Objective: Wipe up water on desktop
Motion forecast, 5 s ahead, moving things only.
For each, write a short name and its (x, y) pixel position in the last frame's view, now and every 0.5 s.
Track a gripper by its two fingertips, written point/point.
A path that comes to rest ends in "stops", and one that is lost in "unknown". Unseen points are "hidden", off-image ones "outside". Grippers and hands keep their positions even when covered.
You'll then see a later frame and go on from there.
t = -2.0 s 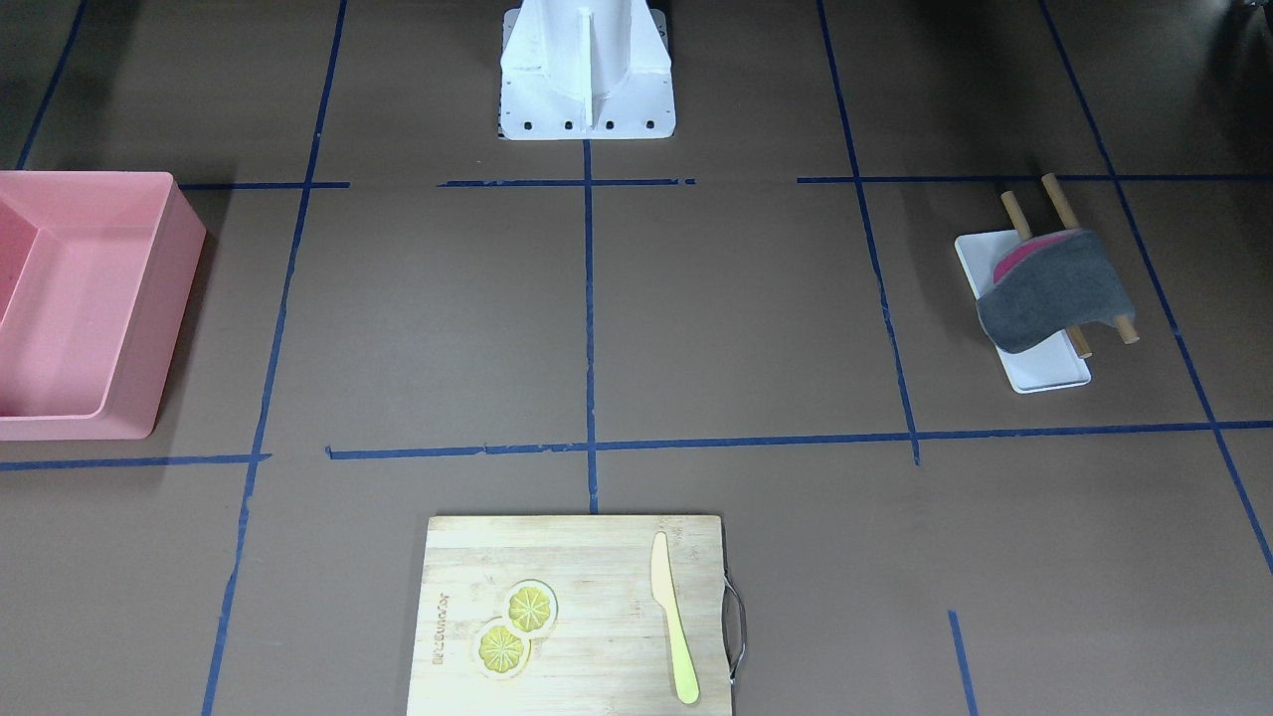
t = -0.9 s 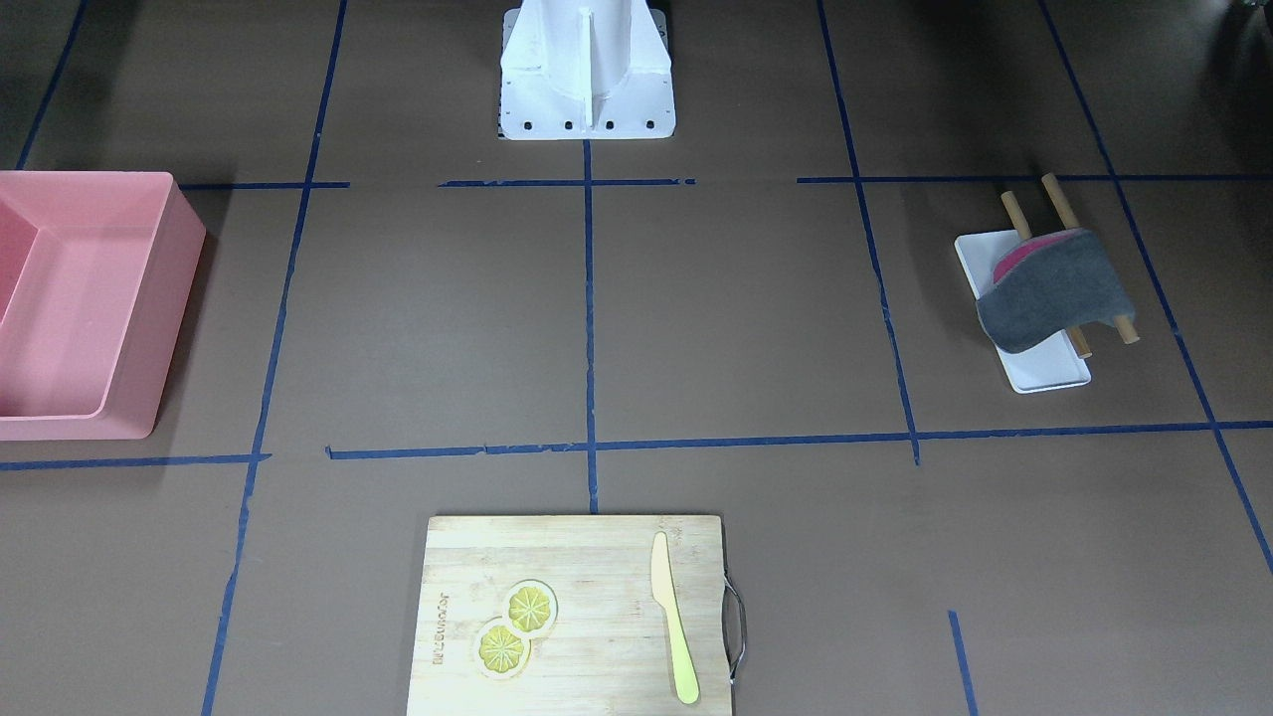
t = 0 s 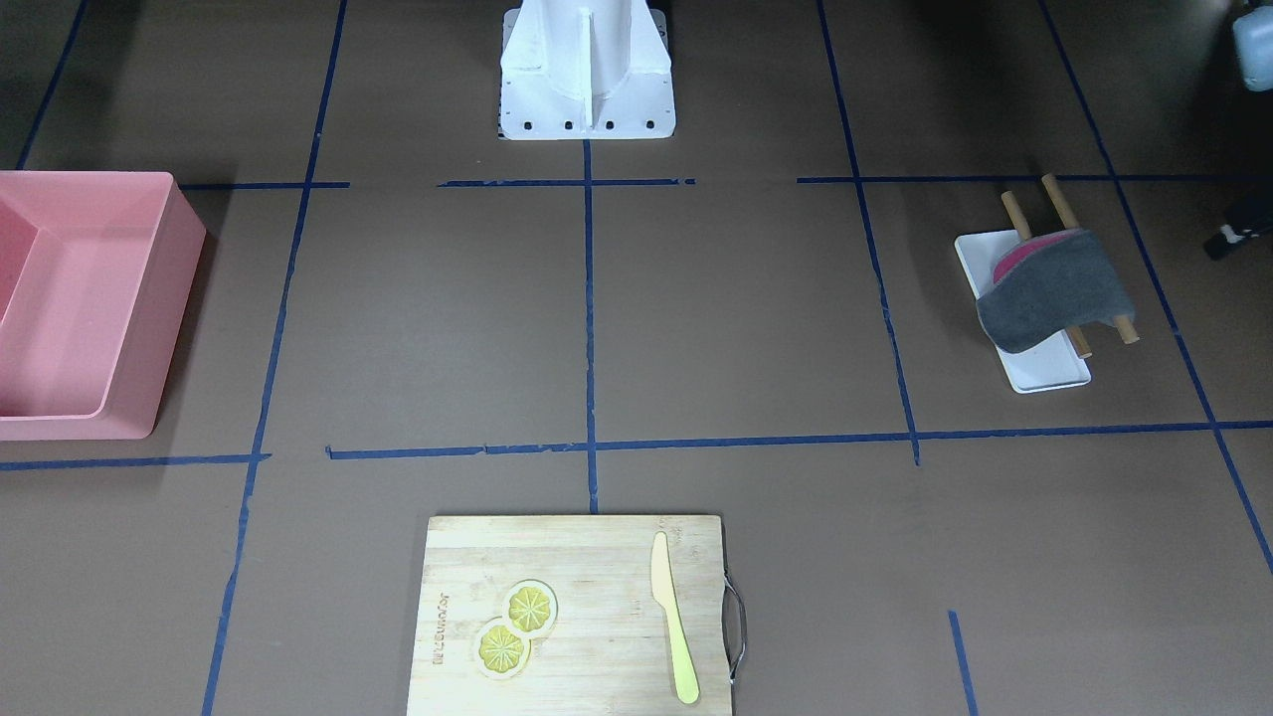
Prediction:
grey and pink cloth: (1052, 288) (1052, 288) (1052, 288) (1052, 288) (1052, 287) (1052, 286) (1052, 284) (1056, 281) (1072, 282) (1121, 261) (1071, 247)
robot's left gripper: outside/(1212, 254) (1150, 263)/(1097, 262) (1122, 261)/(1077, 261) (1110, 262)/(1083, 262) (1101, 262)/(1091, 262) (1102, 261)/(1092, 261) (1103, 261)/(1093, 261) (1106, 260)/(1103, 260) (1121, 258)/(1119, 258) (1163, 238)/(1161, 238) (1163, 172)/(1160, 171)

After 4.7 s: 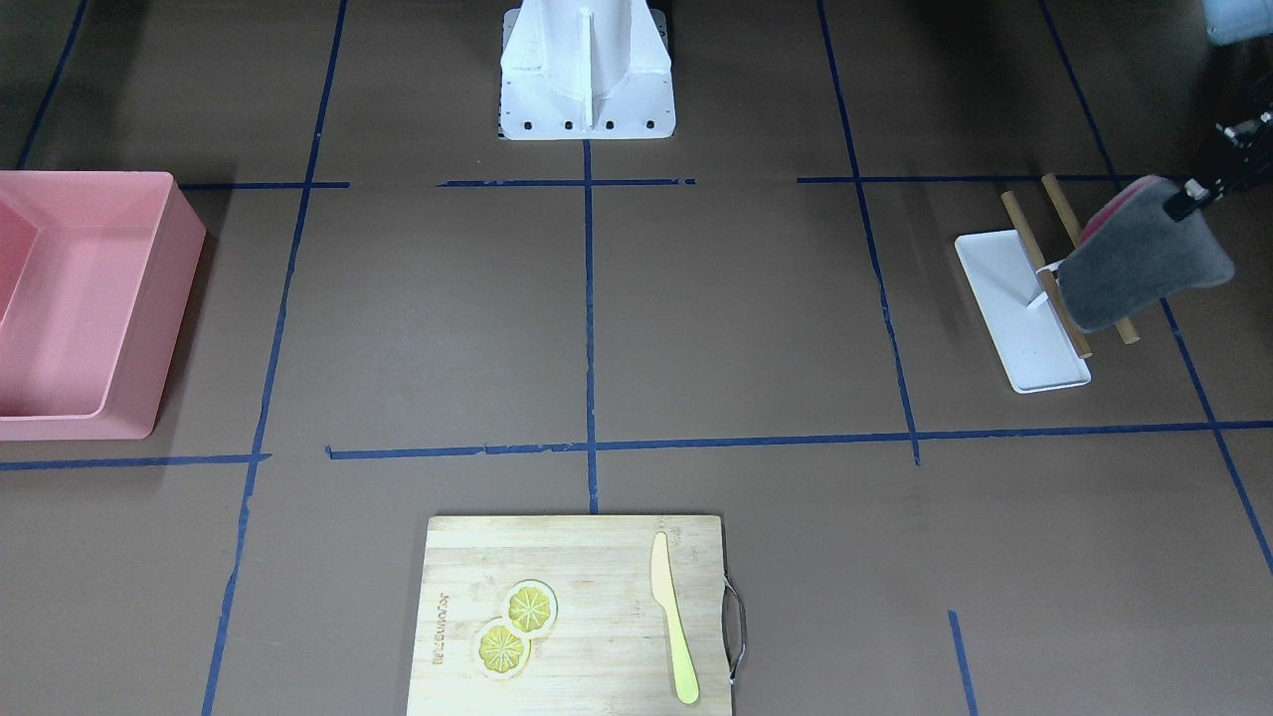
grey and pink cloth: (1140, 253) (1029, 243) (919, 233) (822, 224) (730, 214) (637, 204) (620, 217) (615, 232) (615, 238) (608, 236) (593, 226)
robot's left gripper: (1173, 215)/(1171, 215) (1149, 159)/(1146, 159) (978, 174)/(976, 174) (782, 199)/(779, 199) (682, 166)/(679, 165) (637, 155)/(634, 155) (624, 168)/(622, 168) (628, 196)/(627, 197) (630, 203)/(628, 203) (619, 202)/(618, 202) (595, 186)/(594, 187)
robot's right gripper: outside outside outside outside outside (189, 335)/(100, 389) (427, 275)/(350, 328) (531, 222)/(464, 272) (563, 187)/(502, 236) (581, 169)/(523, 216) (585, 167)/(528, 214)

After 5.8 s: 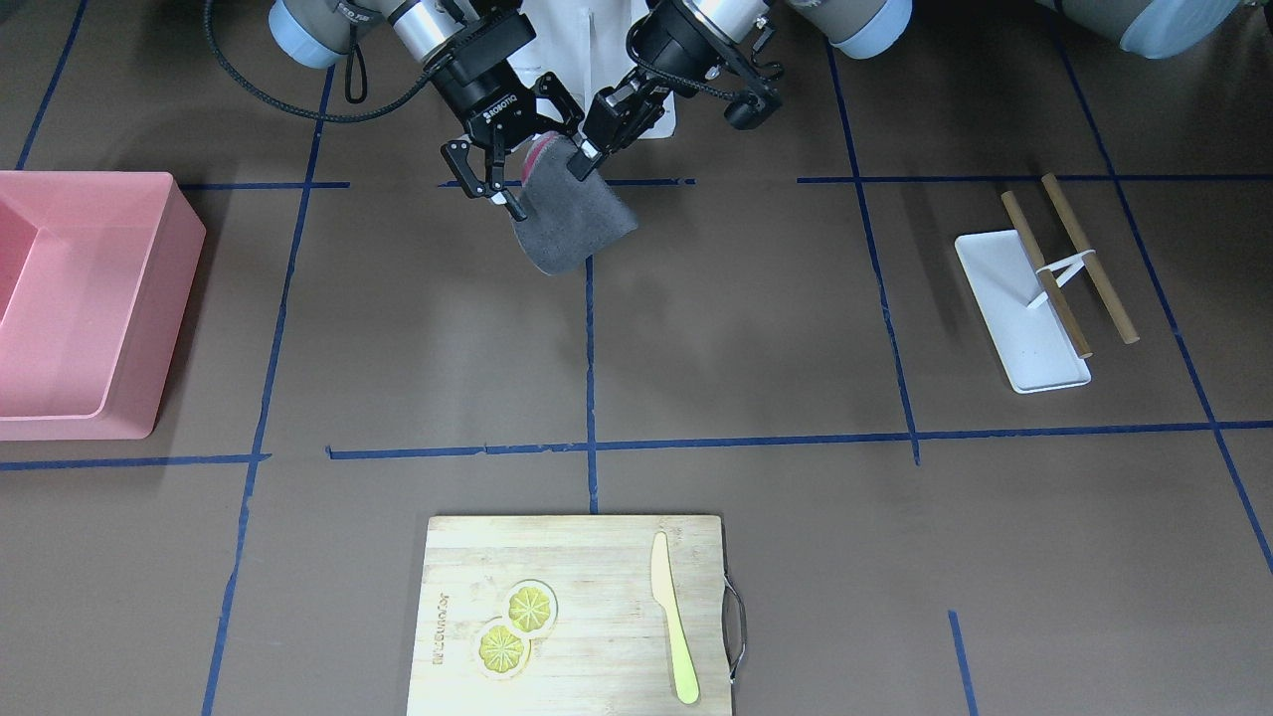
grey and pink cloth: (569, 209) (571, 210) (574, 210) (577, 209) (580, 208) (580, 209) (564, 219) (549, 230) (462, 265) (405, 297) (359, 328)
robot's left gripper: (579, 172)/(577, 172) (582, 175)/(580, 175) (583, 177)/(582, 177) (583, 177)/(582, 178) (583, 177)/(582, 178) (597, 175)/(575, 176) (612, 168)/(572, 168) (657, 187)/(615, 192) (736, 183)/(688, 193) (838, 149)/(779, 157) (968, 138)/(891, 144)
robot's right gripper: (584, 170)/(525, 216) (579, 183)/(540, 213) (576, 186)/(544, 212) (565, 194)/(559, 200) (565, 194)/(562, 196) (564, 194)/(562, 197) (564, 194)/(561, 197) (536, 214)/(533, 216) (443, 258)/(440, 260) (352, 268)/(348, 269) (308, 295)/(304, 296)

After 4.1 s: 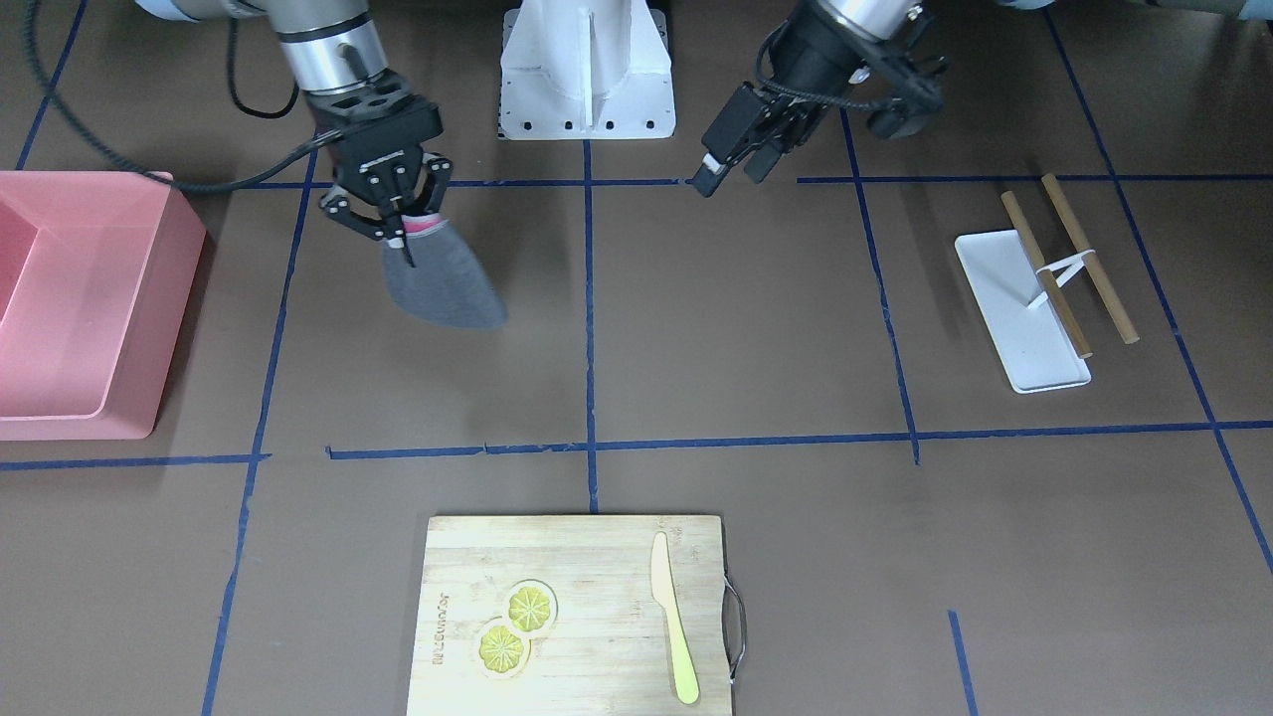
grey and pink cloth: (440, 274) (394, 305) (348, 335) (334, 347) (360, 335) (387, 324) (430, 298) (459, 281) (410, 317) (361, 353) (317, 386)
robot's left gripper: (752, 175)/(703, 186) (869, 143)/(805, 149) (1004, 141)/(925, 147) (1129, 139)/(1043, 145) (1195, 139)/(1107, 144) (1198, 141)/(1110, 147) (1207, 143)/(1117, 147) (1221, 141)/(1131, 146) outside/(1205, 168) outside outside
robot's right gripper: (419, 260)/(415, 262) (334, 271)/(330, 272) (304, 304)/(300, 305) (296, 331)/(293, 333) (329, 317)/(326, 318) (391, 283)/(388, 284) (444, 242)/(442, 244) (460, 229)/(458, 231) (404, 274)/(401, 276) (307, 340)/(304, 341) (276, 361)/(272, 363)

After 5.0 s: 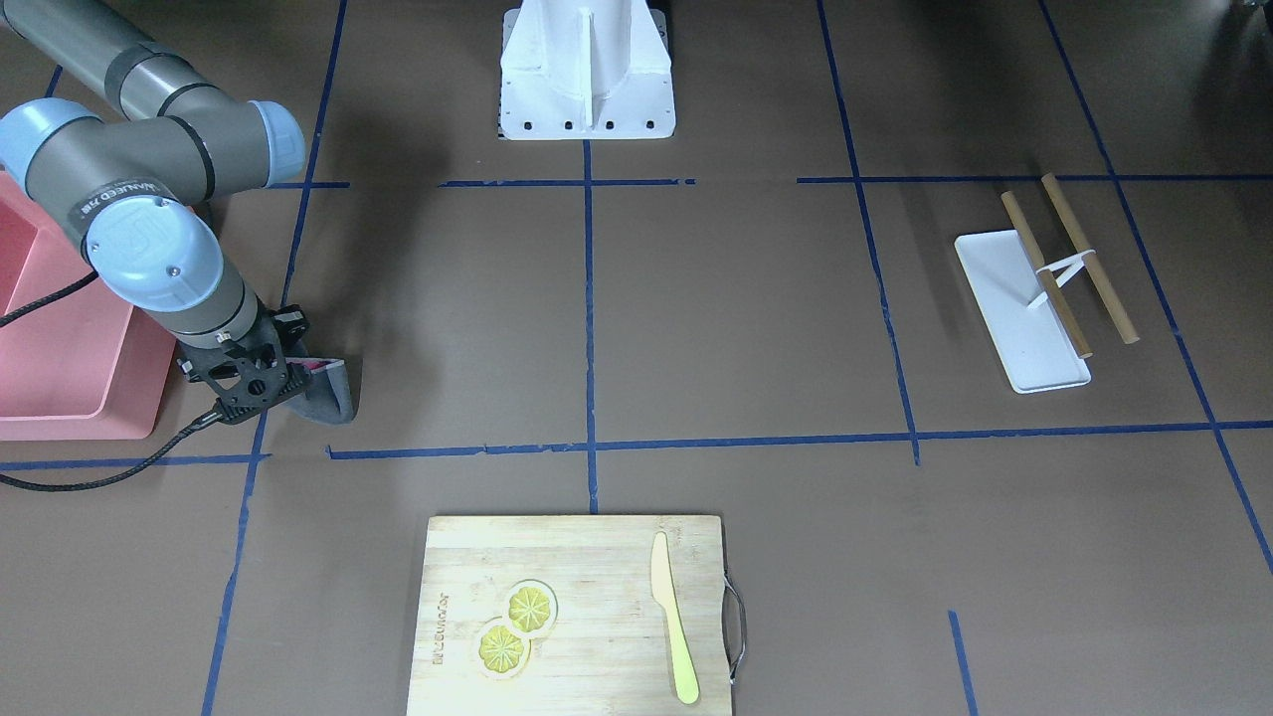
grey and pink cloth: (314, 388) (378, 344) (442, 300) (400, 302) (319, 320) (238, 339) (135, 326) (18, 292) (34, 314) (60, 338) (60, 338)
robot's right gripper: (273, 362)/(270, 364) (355, 319)/(352, 321) (447, 244)/(445, 245) (474, 227)/(472, 229) (421, 283)/(418, 285) (275, 318)/(271, 319) (67, 257)/(62, 258) outside outside outside outside

